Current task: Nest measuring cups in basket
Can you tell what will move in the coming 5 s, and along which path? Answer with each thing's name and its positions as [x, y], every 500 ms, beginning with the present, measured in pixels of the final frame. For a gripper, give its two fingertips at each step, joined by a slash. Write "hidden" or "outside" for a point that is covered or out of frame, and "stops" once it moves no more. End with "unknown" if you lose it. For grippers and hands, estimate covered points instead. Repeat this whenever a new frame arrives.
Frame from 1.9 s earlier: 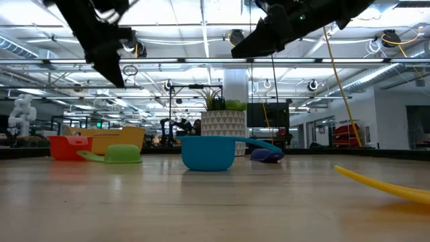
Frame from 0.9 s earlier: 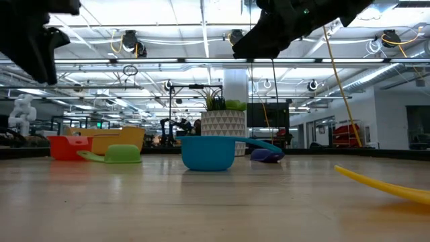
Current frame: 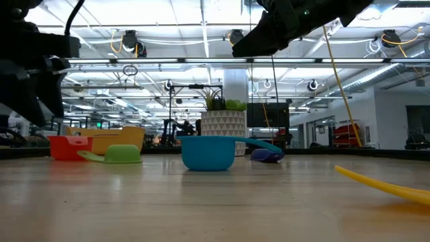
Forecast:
robot's left gripper: [62, 117]/[44, 126] [65, 131]/[56, 139] [69, 149]/[65, 152] [97, 125]/[97, 125] [137, 70]/[137, 70] [136, 63]/[136, 63] [93, 96]/[90, 96] [94, 110]/[79, 117] [80, 118]/[64, 125] [87, 132]/[80, 136] [90, 133]/[90, 133]
robot's right gripper: [233, 50]/[234, 55] [233, 50]/[233, 55] [233, 50]/[234, 55] [233, 50]/[234, 55] [230, 44]/[232, 50] [217, 41]/[218, 47] [217, 43]/[219, 49] [217, 40]/[218, 46] stops

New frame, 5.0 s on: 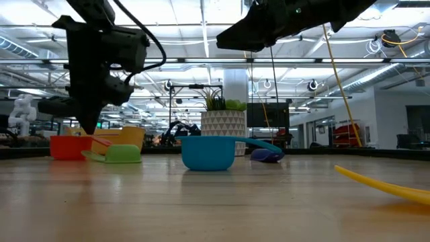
red measuring cup: [74, 147] [74, 147] [74, 147] [81, 133] [117, 88] [158, 36] [164, 10] [165, 9] [173, 19] [181, 24] [200, 43]
robot's left gripper: [90, 133]/[90, 133] [71, 130]/[68, 132] [69, 137]/[60, 148] [63, 144]/[62, 144] [110, 91]/[109, 91] [151, 41]/[150, 42] [141, 12]/[138, 12] [140, 25]/[138, 25] [151, 25]/[148, 25] [169, 31]/[160, 29] [190, 44]/[178, 43]
robot's right gripper: [217, 40]/[218, 46] [218, 42]/[218, 48] [218, 42]/[218, 48] [218, 42]/[218, 48] [217, 43]/[218, 48] [213, 2]/[211, 10] outside outside outside [164, 5]/[164, 5] [186, 27]/[186, 27]

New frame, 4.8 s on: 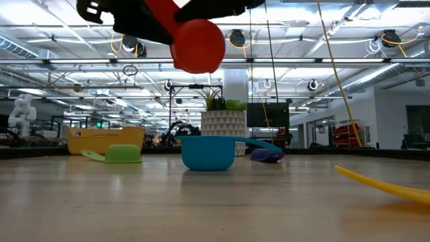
red measuring cup: [193, 38] [210, 50] [227, 63] [226, 73] [210, 70] [207, 69] [198, 53] [197, 40] [200, 36] [211, 61] [205, 73]
robot's left gripper: [188, 46]/[174, 43] [181, 31]/[174, 28] [171, 22]/[172, 16] [172, 28]/[176, 23] [181, 44]/[184, 49] [188, 46]/[188, 47] [182, 32]/[181, 32] [173, 4]/[173, 5] outside/[175, 1] outside outside
robot's right gripper: [178, 21]/[178, 21] [199, 36]/[199, 36] [223, 48]/[223, 48] [220, 56]/[220, 56] [202, 56]/[202, 56] [198, 58]/[198, 58] [212, 39]/[212, 41] [222, 39]/[216, 45] [218, 46]/[217, 46] [221, 66]/[221, 66] [210, 75]/[210, 75]

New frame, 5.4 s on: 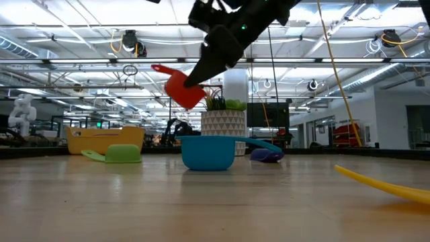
red measuring cup: [182, 87] [171, 99] [171, 100] [170, 101] [171, 104] [173, 110] [176, 109] [177, 107] [178, 99] [175, 82] [174, 82]
robot's left gripper: [160, 1]/outside [159, 34]/[151, 30] [159, 62]/[146, 62] [168, 77]/[159, 81] [164, 86]/[150, 88] [152, 86]/[135, 89] [146, 94]/[135, 96] [138, 101]/[133, 104] [130, 80]/[127, 79] [136, 68]/[137, 56] [142, 58]/[141, 45]
robot's right gripper: [187, 87]/[187, 87] [180, 99]/[180, 99] [180, 98]/[180, 98] [178, 95]/[178, 95] [186, 107]/[186, 107] [189, 116]/[188, 115] [190, 117]/[190, 117] [193, 115]/[193, 115] [190, 109]/[189, 109] [185, 94]/[185, 94] [184, 93]/[184, 93]

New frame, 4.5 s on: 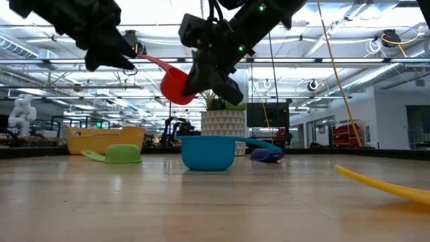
red measuring cup: [175, 82] [174, 82] [173, 82] [177, 83] [168, 96] [171, 89] [174, 87] [180, 89] [187, 101] [190, 110] [198, 116]
robot's left gripper: [135, 68]/[137, 57] [141, 58]/[141, 45] [147, 65]/[147, 60] [151, 60]/[151, 60] [144, 75]/[144, 75] [144, 67]/[144, 66] [143, 64]/[143, 63] [147, 63]/[146, 54] [144, 48]/[141, 42] [174, 70]/[166, 78] [192, 98]/[179, 112]
robot's right gripper: [185, 95]/[185, 94] [184, 93]/[184, 93] [185, 95]/[185, 94] [184, 97]/[184, 96] [180, 90]/[182, 82] [187, 87]/[189, 78] [186, 82]/[186, 82] [194, 82]/[194, 81] [199, 102]/[199, 102] [199, 110]/[200, 110] [213, 120]/[213, 120]

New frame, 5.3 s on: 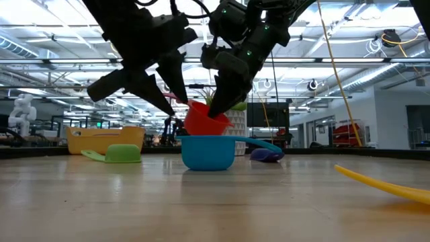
red measuring cup: [203, 118] [202, 119] [199, 116] [187, 112] [158, 104] [131, 105] [133, 102] [151, 88] [169, 75] [178, 74] [185, 77]
robot's left gripper: [186, 102]/[174, 113] [171, 93]/[159, 105] [170, 91]/[160, 103] [171, 85]/[170, 86] [145, 80]/[145, 80] [104, 85]/[104, 85] [105, 95]/[105, 95] [132, 92]/[132, 92] [151, 69]/[151, 69] [155, 57]/[155, 57] [145, 38]/[147, 47]
robot's right gripper: [211, 118]/[212, 119] [212, 119]/[213, 119] [207, 116]/[208, 116] [201, 111]/[202, 112] [206, 85]/[209, 87] [214, 95]/[218, 93] [217, 97]/[221, 95] [204, 70]/[208, 71] [187, 56]/[191, 60] [180, 73]/[182, 74] [184, 73]/[184, 73]

